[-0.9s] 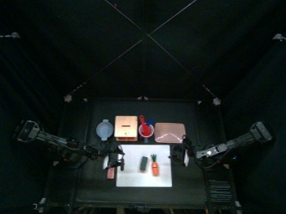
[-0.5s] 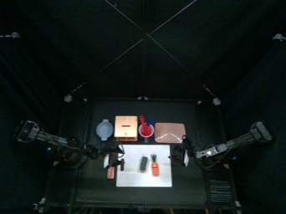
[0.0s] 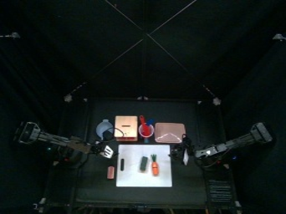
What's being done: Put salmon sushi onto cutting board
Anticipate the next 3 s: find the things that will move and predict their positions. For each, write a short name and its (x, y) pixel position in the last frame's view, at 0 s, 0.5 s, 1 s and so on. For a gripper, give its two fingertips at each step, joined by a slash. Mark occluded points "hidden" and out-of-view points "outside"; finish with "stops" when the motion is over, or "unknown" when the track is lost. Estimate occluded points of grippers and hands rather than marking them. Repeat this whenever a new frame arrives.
salmon sushi: (111, 172) (111, 172) (111, 172) (111, 172) (119, 169) (130, 164) (133, 164)
robot's left gripper: (116, 147)/(121, 154) (112, 158)/(120, 163) (107, 167)/(116, 171) (107, 170)/(115, 173) (117, 167)/(124, 170) (128, 160)/(136, 163) (130, 162)/(139, 165)

